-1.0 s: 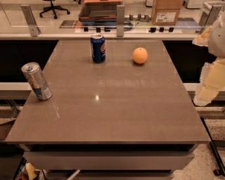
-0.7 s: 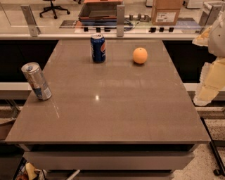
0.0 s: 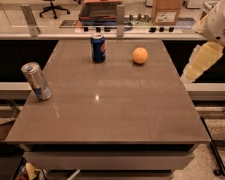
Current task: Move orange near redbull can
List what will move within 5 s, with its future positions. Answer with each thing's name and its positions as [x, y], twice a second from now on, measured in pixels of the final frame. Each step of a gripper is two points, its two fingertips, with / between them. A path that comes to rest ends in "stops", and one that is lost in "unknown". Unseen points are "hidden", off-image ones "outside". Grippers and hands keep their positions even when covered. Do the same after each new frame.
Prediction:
robot gripper: [185, 81]/[194, 28] [173, 70]/[188, 26] [162, 60]/[182, 24] [154, 59]/[174, 28] [150, 58]/[169, 29] [144, 60]/[162, 34] [140, 63]/[157, 39] [136, 64]/[152, 42] [132, 64]/[146, 45] [131, 62]/[138, 50] [131, 61]/[135, 52]

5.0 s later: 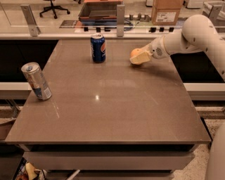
orange: [137, 57] [137, 56] [132, 57] [126, 58] [120, 60] [107, 70] [94, 78] [82, 85] [72, 90] [66, 90] [64, 91]
robot gripper: [131, 61]/[135, 52] [131, 61]/[135, 51] [126, 62]/[131, 52] [120, 64]/[124, 53] [113, 66]/[118, 54] [100, 76]/[106, 63] [87, 85]/[93, 72] [74, 93]/[82, 78] [64, 98]/[72, 83] [59, 99]/[66, 83] [56, 99]/[64, 84]

